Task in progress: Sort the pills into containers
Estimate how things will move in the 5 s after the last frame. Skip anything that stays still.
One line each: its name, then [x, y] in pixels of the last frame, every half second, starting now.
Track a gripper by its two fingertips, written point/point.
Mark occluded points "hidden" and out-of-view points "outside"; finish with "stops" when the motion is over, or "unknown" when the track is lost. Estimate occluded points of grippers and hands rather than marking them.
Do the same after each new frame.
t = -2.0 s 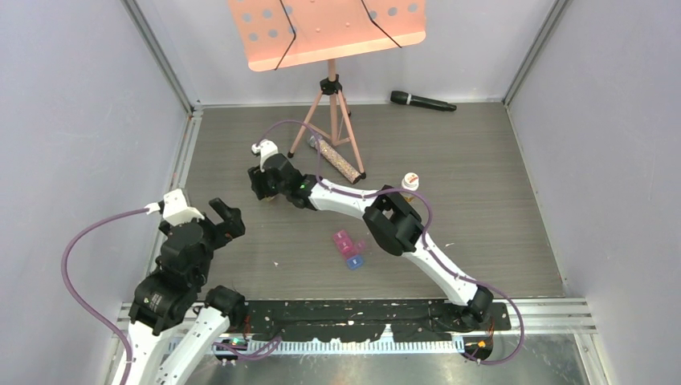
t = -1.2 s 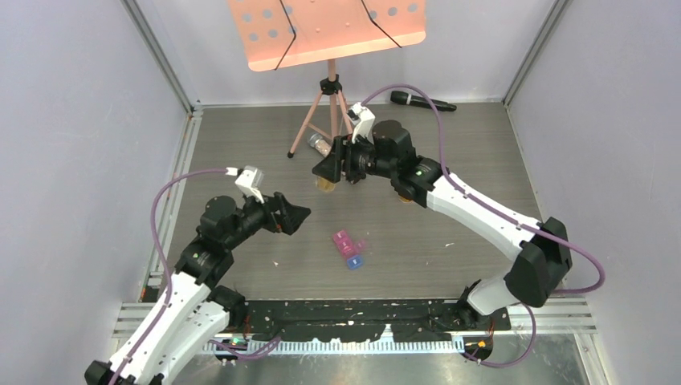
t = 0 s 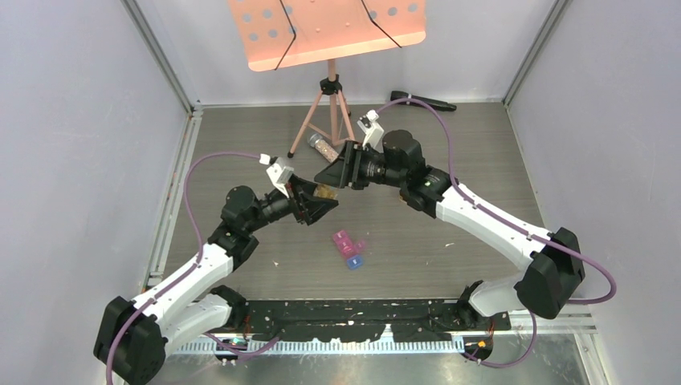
robot's left gripper: [329, 189]/[337, 201] [329, 195]/[337, 210] [328, 195]/[335, 212] [328, 198]/[335, 215] [328, 195]/[337, 214] [335, 194]/[342, 212] [337, 192]/[344, 211] [337, 198]/[342, 213] [337, 205]/[339, 221] [330, 193]/[336, 208] [326, 184]/[335, 198]
robot's right gripper: [316, 178]/[328, 179] [337, 179]/[356, 175] [342, 195]/[354, 190] [338, 192]/[348, 188] [338, 191]/[345, 188] [338, 192]/[346, 189] [338, 195]/[347, 193] [339, 195]/[347, 192] [341, 204]/[345, 195] [342, 193]/[359, 182] [332, 171]/[348, 177]

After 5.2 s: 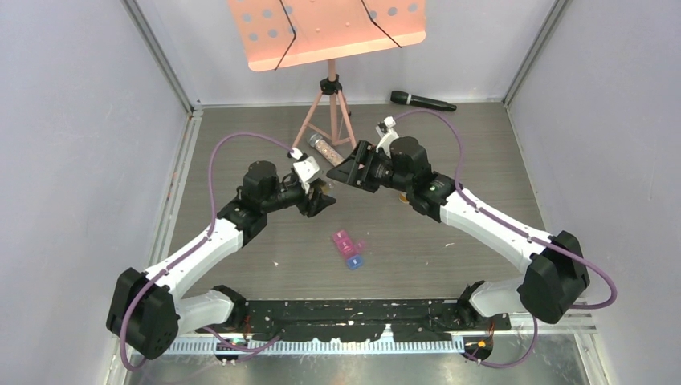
clear bottle of yellow pills: [322, 188] [323, 193] [324, 203] [322, 197] stops
robot's left gripper: [327, 185]/[335, 199] [328, 185]/[336, 198] [331, 202]/[335, 218] [327, 195]/[332, 211] [324, 186]/[332, 202] [326, 189]/[333, 205] [332, 200]/[335, 217] [325, 187]/[331, 204] [320, 188]/[327, 204] stops
robot's right gripper: [329, 173]/[344, 179] [331, 177]/[340, 177] [335, 202]/[337, 192] [334, 196]/[349, 182] [324, 179]/[337, 181] [324, 185]/[333, 181] [327, 204]/[335, 180] [325, 185]/[346, 180] [324, 188]/[333, 190] [327, 203]/[335, 190] [328, 184]/[348, 179]

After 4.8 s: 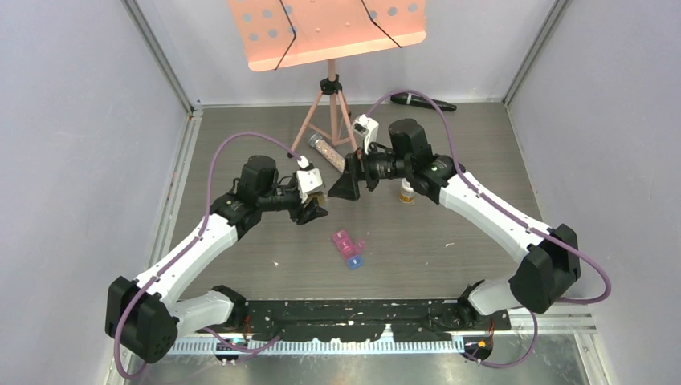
clear bottle of yellow pills: [318, 198] [318, 193] [318, 192] [317, 192] [317, 199] [324, 205] [321, 202] [317, 196] [317, 194] [326, 216] [334, 237]
small orange bottle cap: hidden [336, 186] [335, 185] hidden hidden [344, 184] hidden hidden [372, 220] [372, 219] hidden
robot's left gripper: [323, 195]/[328, 211] [320, 190]/[326, 206] [320, 188]/[327, 204] [320, 189]/[327, 205] [322, 194]/[327, 211] [328, 201]/[330, 219] [321, 203]/[325, 219] [312, 191]/[320, 206] [313, 192]/[321, 208] [331, 216]/[339, 231] [329, 237]/[337, 251]
robot's right gripper: [329, 193]/[344, 179] [329, 180]/[345, 187] [324, 177]/[335, 185] [327, 184]/[335, 187] [328, 191]/[334, 186] [339, 191]/[343, 180] [347, 179]/[357, 172] [364, 213]/[376, 208] [364, 220]/[383, 213] [360, 213]/[379, 207] [358, 240]/[367, 237]

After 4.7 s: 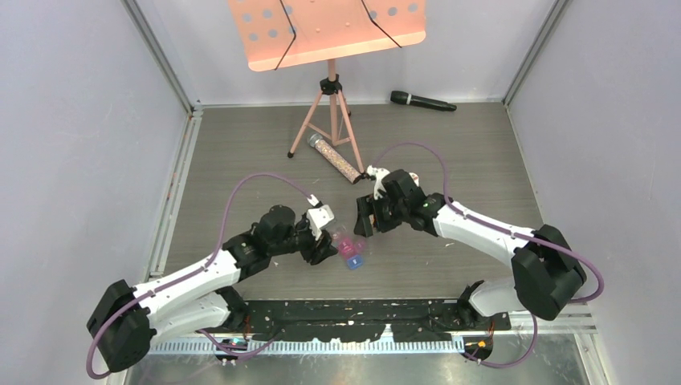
clear bottle of yellow pills: [333, 235] [335, 238] [339, 240] [344, 242] [353, 245] [359, 247] hidden hidden hidden hidden hidden
pink and blue pill organizer: [349, 249] [349, 249] [352, 251] [358, 252] [364, 250] [368, 249] [367, 249] [366, 249] hidden hidden hidden
robot's left gripper: [329, 235]/[337, 249] [329, 238]/[337, 252] [330, 242]/[338, 256] [333, 246]/[341, 261] [341, 248]/[347, 263] [348, 251]/[353, 267] [346, 244]/[351, 261] [344, 239]/[349, 256] stops
robot's right gripper: [355, 231]/[374, 224] [356, 240]/[361, 238] [360, 243]/[362, 242] [371, 244]/[373, 244] [373, 243]/[382, 239] [396, 220]/[410, 218] [417, 225]/[432, 227] [416, 228]/[430, 230] stops

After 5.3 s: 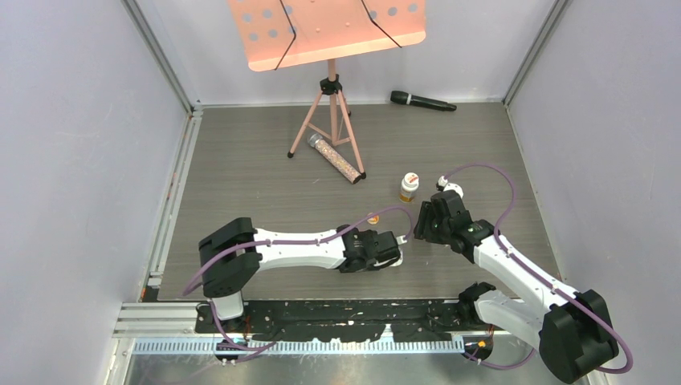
clear bottle of yellow pills: hidden hidden hidden hidden hidden hidden [339, 198] [332, 199] [327, 204] [327, 207] [332, 211]
robot's left gripper: [344, 241]/[345, 258] [345, 242]/[346, 259] [346, 241]/[347, 258] [342, 242]/[344, 259] [337, 233]/[343, 250] [327, 209]/[340, 221] [343, 194]/[353, 208] [333, 195]/[343, 208] [327, 202]/[338, 215] [327, 204]/[338, 216] [330, 210]/[340, 223]
robot's right gripper: [416, 230]/[430, 233] [416, 230]/[430, 232] [416, 230]/[430, 233] [415, 231]/[429, 233] [413, 232]/[427, 234] [407, 228]/[421, 230] [395, 218]/[416, 219] [369, 210]/[388, 207] [367, 220]/[384, 215] [369, 220]/[382, 216] [373, 198]/[386, 195]

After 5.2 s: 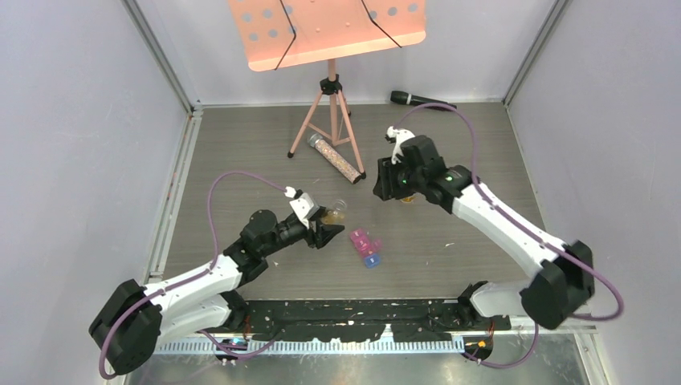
clear bottle of yellow pills: [334, 213] [345, 218] [344, 224] [344, 230] [344, 236] [345, 239] [340, 233] [336, 225] [340, 220] [344, 221] [346, 221]
robot's left gripper: [333, 211]/[343, 224] [344, 215]/[351, 230] [347, 223]/[352, 238] [348, 229]/[352, 245] [349, 232]/[353, 247] [350, 236]/[352, 252] [342, 226]/[348, 242] [338, 213]/[345, 229] [340, 210]/[347, 227] [350, 214]/[353, 232] [350, 216]/[352, 234]
robot's right gripper: [375, 192]/[388, 188] [362, 218]/[370, 212] [357, 220]/[362, 215] [356, 226]/[363, 220] [356, 231]/[363, 224] [355, 236]/[361, 227] [346, 228]/[356, 224] [337, 221]/[359, 216] [338, 211]/[357, 194] [352, 219]/[362, 190] [357, 227]/[361, 204]

